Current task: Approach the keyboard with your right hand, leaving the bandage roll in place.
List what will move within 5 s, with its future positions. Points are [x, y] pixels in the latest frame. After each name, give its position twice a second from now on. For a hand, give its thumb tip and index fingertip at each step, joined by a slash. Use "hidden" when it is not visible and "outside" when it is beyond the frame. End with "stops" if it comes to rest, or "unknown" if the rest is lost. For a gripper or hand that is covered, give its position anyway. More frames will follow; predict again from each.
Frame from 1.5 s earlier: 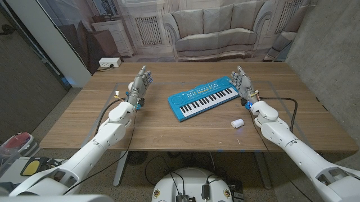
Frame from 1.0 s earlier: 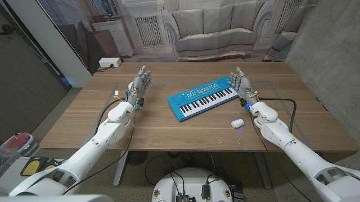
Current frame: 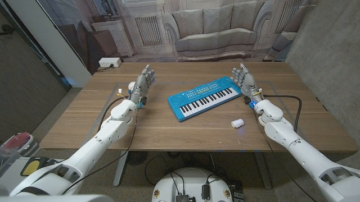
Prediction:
right robot hand: [242, 64]/[234, 69] [242, 63]/[234, 68] [243, 63]/[234, 67] [243, 62]/[235, 65] [242, 61]/[234, 64] [240, 61]/[232, 63] [239, 61]/[231, 62] [237, 61]/[230, 61] [235, 61]/[230, 60] [233, 61]/[228, 59] [230, 61]/[227, 59]

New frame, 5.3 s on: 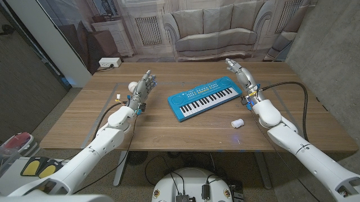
right robot hand: [229, 61]/[227, 59] [227, 62]/[226, 58] [224, 64]/[225, 59] [222, 66]/[224, 61] [219, 68]/[223, 61] [215, 69]/[220, 61] [213, 70]/[219, 61] [209, 72]/[216, 62] [206, 74]/[212, 64] [203, 76]/[209, 66] [201, 79]/[207, 69]

